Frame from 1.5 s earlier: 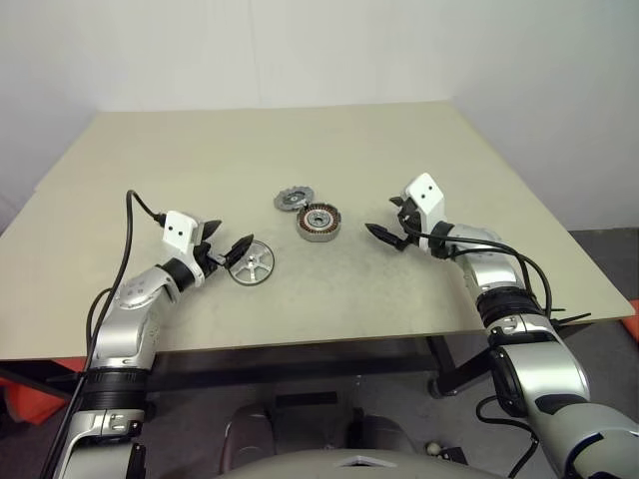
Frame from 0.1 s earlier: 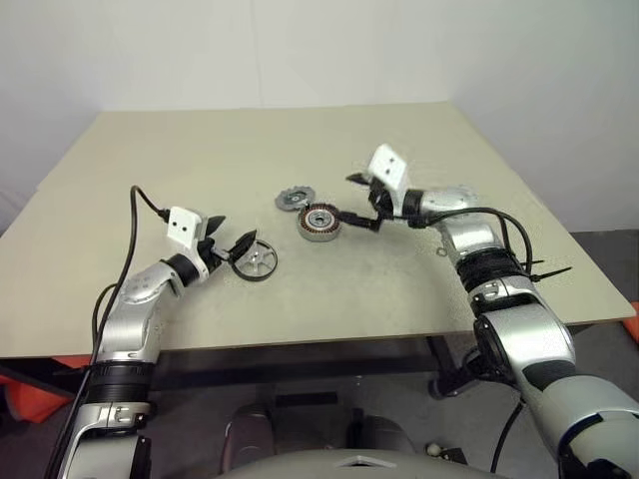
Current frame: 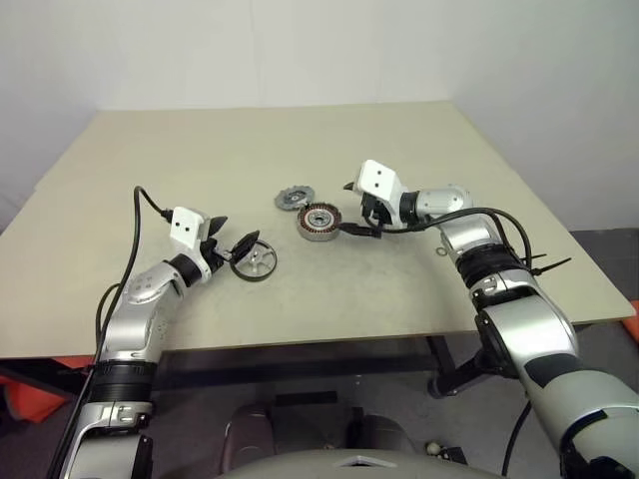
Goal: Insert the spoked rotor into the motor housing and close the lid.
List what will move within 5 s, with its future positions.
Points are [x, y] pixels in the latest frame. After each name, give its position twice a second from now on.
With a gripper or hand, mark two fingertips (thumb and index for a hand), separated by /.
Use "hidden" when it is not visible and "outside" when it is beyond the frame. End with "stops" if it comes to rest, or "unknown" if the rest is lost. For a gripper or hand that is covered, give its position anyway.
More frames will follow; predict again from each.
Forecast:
motor housing with copper coils: [318, 223] [318, 223] [318, 223] [319, 219] [326, 218] [326, 218] [357, 200] [359, 221] [361, 242] [361, 248] [364, 249]
gray motor lid: [295, 199] [295, 199] [295, 199] [293, 197] [306, 187] [308, 192] [338, 184] [342, 197] [346, 211] [344, 216] [345, 217]
right gripper: [337, 227]/[342, 188] [327, 229]/[335, 195] [318, 232]/[327, 203] [323, 229]/[327, 211] [326, 230]/[330, 214] [326, 230]/[332, 214] [352, 214]/[358, 196] [357, 235]/[364, 217] [361, 256]/[369, 238] [357, 272]/[368, 242] [369, 226]/[377, 209]

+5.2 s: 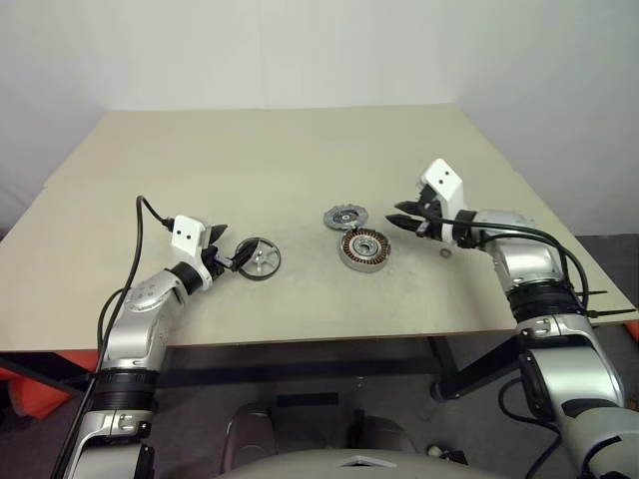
gray motor lid: [345, 218] [344, 218] [343, 218] [340, 218] [337, 218] [334, 217] [332, 217] [334, 217] stops
small metal ring: [445, 252] [444, 252] [442, 252] [436, 249] [429, 246] [425, 244] [422, 243] [393, 234] [356, 237] [353, 246] [356, 246]
left gripper: [228, 225]/[259, 239] [232, 225]/[262, 239] [235, 225]/[265, 239] [238, 226]/[268, 242] [244, 228]/[272, 246] [246, 230]/[274, 248] [247, 233]/[275, 251] stops
right gripper: [385, 217]/[394, 206] [418, 242]/[436, 227] [437, 257]/[457, 242] [435, 256]/[447, 247] [427, 254]/[436, 248] [419, 252]/[429, 245] [417, 245]/[422, 240] [388, 233]/[391, 229] [351, 235]/[354, 231] [349, 246]/[352, 242] [351, 247]/[354, 242]

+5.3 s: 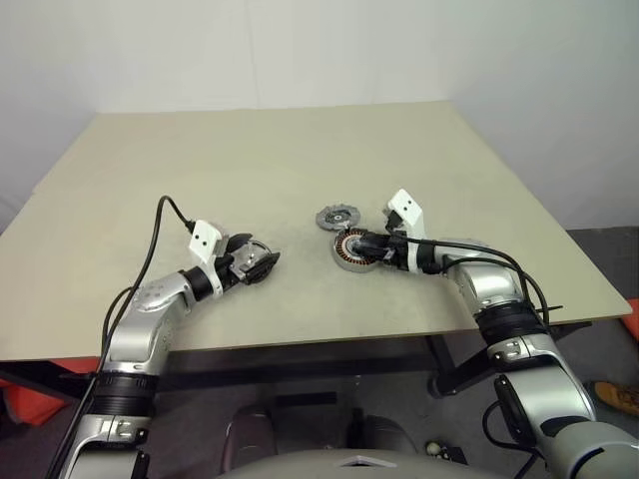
left gripper: [253, 235]/[281, 252] [254, 236]/[282, 254] [254, 236]/[282, 254] [254, 236]/[282, 254] [254, 236]/[282, 254] [253, 236]/[281, 255] [253, 236]/[281, 255] [252, 236]/[280, 255] [249, 242]/[270, 257] [243, 256]/[245, 262] [258, 252]/[260, 256]
right gripper: [351, 247]/[354, 242] [343, 255]/[363, 231] [349, 246]/[368, 222] [353, 249]/[364, 232] [356, 244]/[359, 239] [356, 246]/[358, 242] [357, 246]/[360, 242] [359, 245]/[362, 241] [360, 237]/[363, 234] [358, 223]/[360, 220] [360, 221]/[362, 218]

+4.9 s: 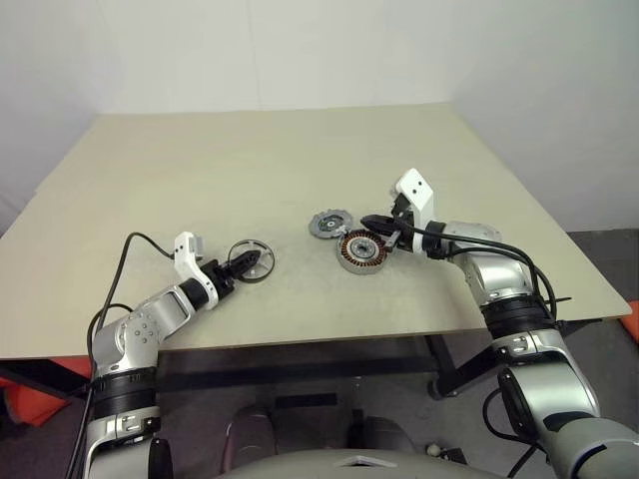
spoked rotor: [252, 260] [253, 263] [270, 246] [325, 234] [356, 238] [365, 243] [367, 245] [367, 245] [367, 246] [312, 236] [272, 227]
left gripper: [259, 250]/[261, 254] [258, 256]/[260, 260] [273, 240]/[275, 244] [328, 228]/[330, 232] [356, 230]/[358, 234] [372, 227]/[373, 232] [366, 219]/[367, 223] [343, 223]/[345, 227] [322, 234]/[323, 238] [312, 237]/[313, 241] [292, 232]/[293, 237]
right gripper: [359, 222]/[361, 219] [363, 217]/[365, 214] [379, 213]/[381, 210] [412, 206]/[415, 203] [423, 206]/[426, 203] [422, 207]/[425, 204] [418, 207]/[421, 204] [403, 203]/[405, 200] [374, 225]/[376, 221] [370, 233]/[372, 229] [372, 234]/[375, 231]
human hand: outside outside outside outside outside outside [633, 210]/[622, 201] [560, 185]/[545, 179] [396, 220]/[382, 220] [363, 195]/[348, 194] [479, 182]/[466, 177]

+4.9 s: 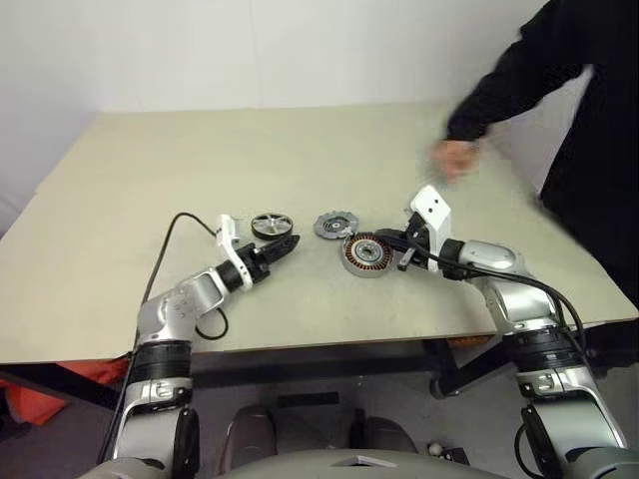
spoked rotor: [272, 227] [274, 227] [276, 228] [276, 228] [277, 226] [304, 212] [348, 229] [369, 248] [374, 249] [379, 249] [381, 247]
left gripper: [299, 235]/[300, 238] [265, 224]/[267, 229] [261, 217]/[263, 223] [268, 222]/[269, 228] [270, 225]/[271, 230] [292, 212]/[294, 217] [335, 225]/[337, 230] [356, 240]/[357, 245] [361, 241]/[362, 245] [366, 241]/[367, 245] [372, 237]/[372, 242]
right gripper: [372, 235]/[375, 232] [371, 230]/[373, 227] [371, 226]/[373, 223] [372, 223]/[374, 220] [377, 218]/[379, 215] [406, 217]/[409, 214] [423, 210]/[426, 207] [418, 208]/[420, 205] [415, 211]/[417, 208] stops
human hand: [454, 180]/[440, 174] [579, 192]/[569, 189] [628, 187]/[619, 184] [598, 160]/[589, 160] [565, 144]/[555, 146] [569, 145]/[559, 147] [583, 152]/[573, 154] [591, 156]/[580, 158] [592, 156]/[581, 158] [590, 158]/[579, 160] [584, 152]/[573, 154]

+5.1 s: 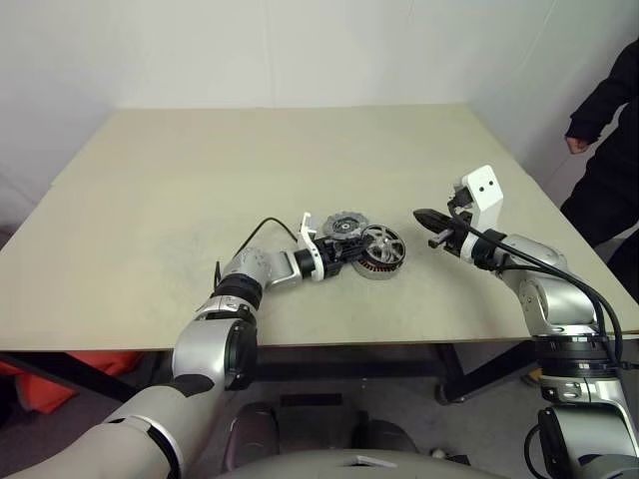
motor housing with copper coils: [377, 256] [374, 256] [374, 256] [374, 256] [372, 256] [369, 255] [367, 253] [366, 252] [364, 252] [359, 248] [354, 237]
spoked rotor: [381, 247] [377, 250] [376, 252] [374, 253] [372, 253] [369, 251] [367, 250] [366, 249] [364, 248] [360, 244] [355, 233]
left gripper: [372, 237]/[372, 242] [360, 232]/[359, 238] [313, 228]/[313, 233] [282, 226]/[283, 229] [275, 224]/[276, 228] [271, 228]/[272, 232] [268, 232]/[269, 235] [264, 232]/[265, 236] stops
right gripper: [412, 213]/[414, 210] [408, 215]/[410, 212] [389, 231]/[391, 227] [374, 244]/[376, 240] [374, 236]/[373, 228] [399, 254]/[383, 225] [399, 261]/[383, 234] [397, 264]/[382, 241] [391, 263]/[381, 246] [381, 258]/[376, 249] [361, 252]/[362, 241]
human hand: [583, 151]/[572, 153] [581, 151]/[571, 154] [604, 159]/[594, 161] [622, 167]/[612, 168] [636, 178]/[629, 176] [637, 180]/[633, 177] [637, 182]/[633, 178] [637, 185]/[633, 181] [633, 184]/[626, 180] [625, 182]/[616, 178] [617, 177]/[607, 173]

